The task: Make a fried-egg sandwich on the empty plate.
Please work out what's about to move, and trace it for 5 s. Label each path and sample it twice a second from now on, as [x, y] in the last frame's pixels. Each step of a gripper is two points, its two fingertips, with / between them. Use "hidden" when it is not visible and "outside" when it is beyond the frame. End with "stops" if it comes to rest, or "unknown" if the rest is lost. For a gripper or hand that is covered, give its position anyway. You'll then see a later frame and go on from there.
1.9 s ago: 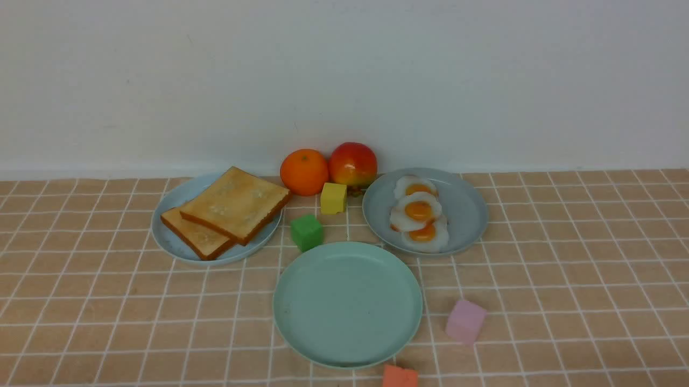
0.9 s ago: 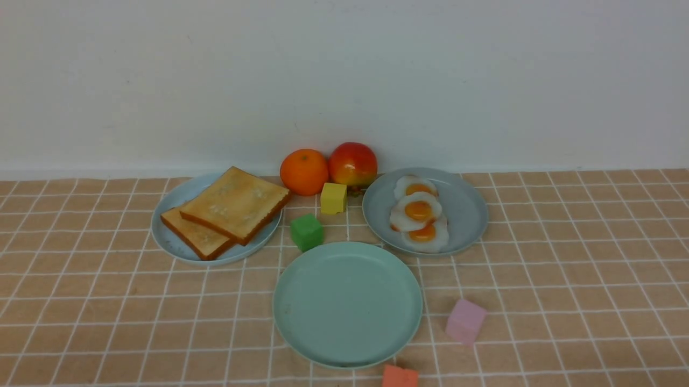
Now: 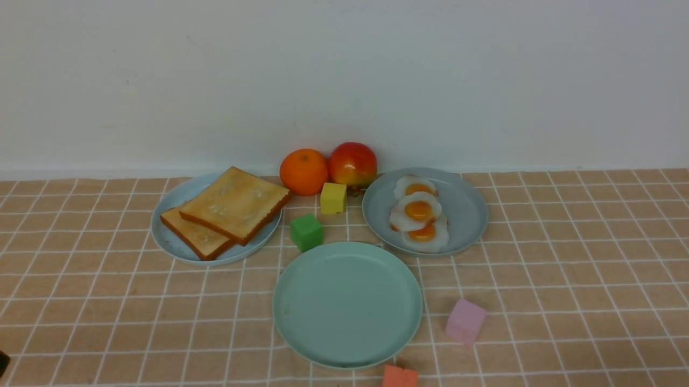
toast slice: [236, 204] [236, 204] [236, 204] [236, 204] [245, 211] [294, 246] [335, 278] [344, 294] [346, 302] stops
robot's left gripper: outside outside [229, 241]/[229, 241] [232, 206]/[252, 220] [237, 209]/[259, 227] [256, 183]/[269, 193] [343, 287]/[353, 300] [343, 291]/[360, 316] [327, 241]/[333, 245] [179, 282]/[179, 282] [147, 309]/[147, 309]
robot's right gripper: outside outside outside outside outside outside outside outside [668, 338]/outside [525, 277]/[544, 283] [462, 201]/[477, 208]

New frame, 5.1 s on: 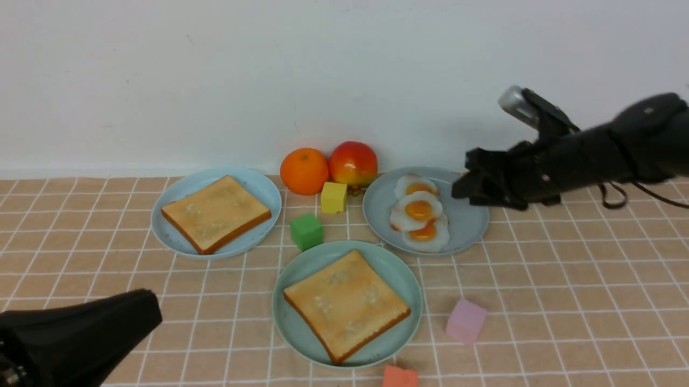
fried egg: [416, 212] [416, 212] [416, 212] [414, 211] [414, 204] [416, 199] [338, 284] [349, 301] stops
robot's left gripper: [152, 306]/[152, 306] [156, 304]/[156, 304] [156, 304]/[156, 304] [156, 304]/[156, 304] [155, 303]/[157, 304] [143, 331]/[146, 332] [131, 333]/[134, 335] [127, 343]/[131, 346] [199, 339]/[199, 339] [216, 216]/[216, 216] [190, 221]/[211, 237]
robot's right gripper: [453, 188]/[469, 195] [432, 189]/[449, 196] [425, 194]/[441, 204] [425, 197]/[433, 203] [427, 186]/[430, 189] [441, 156]/[444, 159] [351, 252]/[355, 255] [361, 269]/[384, 279] [525, 230]/[536, 230] [668, 284]/[674, 282] outside

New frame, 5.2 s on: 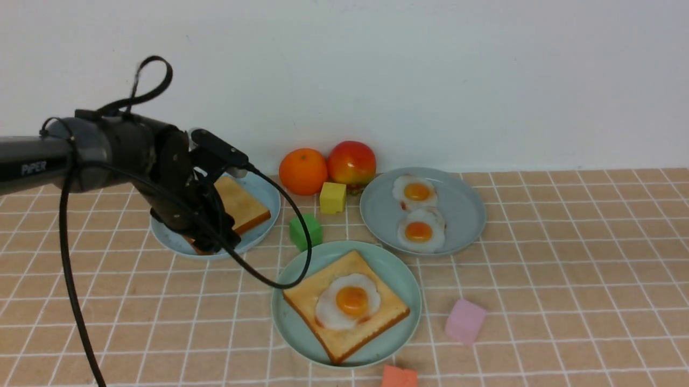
toast slice: [215, 215] [214, 200] [276, 215] [368, 273] [350, 271] [335, 269] [337, 285] stops
robot's left gripper: [194, 226]/[220, 245] [208, 239]/[212, 242] [280, 221]/[283, 223] [355, 299]/[357, 301] [334, 281]/[336, 283] [327, 302]/[329, 304] [332, 321]/[334, 323] [339, 311]/[362, 333] [338, 204]/[338, 204] [149, 335]/[149, 335] outside

